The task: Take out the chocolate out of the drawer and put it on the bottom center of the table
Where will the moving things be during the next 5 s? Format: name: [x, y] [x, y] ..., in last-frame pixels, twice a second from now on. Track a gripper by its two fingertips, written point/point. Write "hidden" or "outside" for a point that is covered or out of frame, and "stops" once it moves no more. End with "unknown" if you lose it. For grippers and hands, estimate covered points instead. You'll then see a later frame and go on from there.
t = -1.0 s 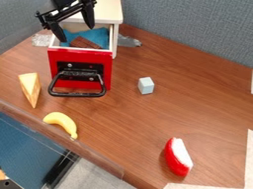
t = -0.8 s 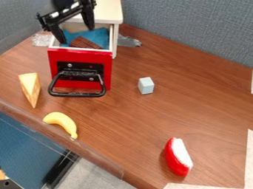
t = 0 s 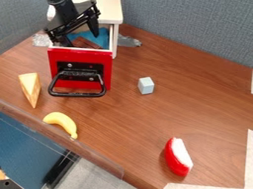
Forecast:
brown chocolate bar: [85, 45] [85, 45] [85, 45] [85, 45] [85, 45] [85, 44] [83, 31] [84, 23] [91, 35] [111, 65] [118, 97]
black robot gripper: [70, 49]/[96, 36] [71, 51]/[97, 40] [71, 54]/[98, 42] [73, 54]/[99, 44] [75, 56]/[99, 46] [76, 52]/[97, 44] [79, 43]/[96, 31] [78, 35]/[97, 21] [85, 51]/[108, 40] [99, 78]/[125, 72] [106, 107]/[133, 104]

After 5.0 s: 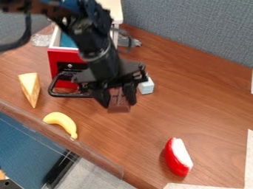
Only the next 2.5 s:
brown chocolate bar: [118, 97] [107, 121] [107, 126] [113, 125] [117, 129] [117, 129]
black robot gripper: [106, 107]/[133, 104] [95, 129]/[120, 128] [95, 133]/[119, 133] [99, 132]/[123, 132] [91, 133]/[121, 133] [76, 116]/[108, 114]

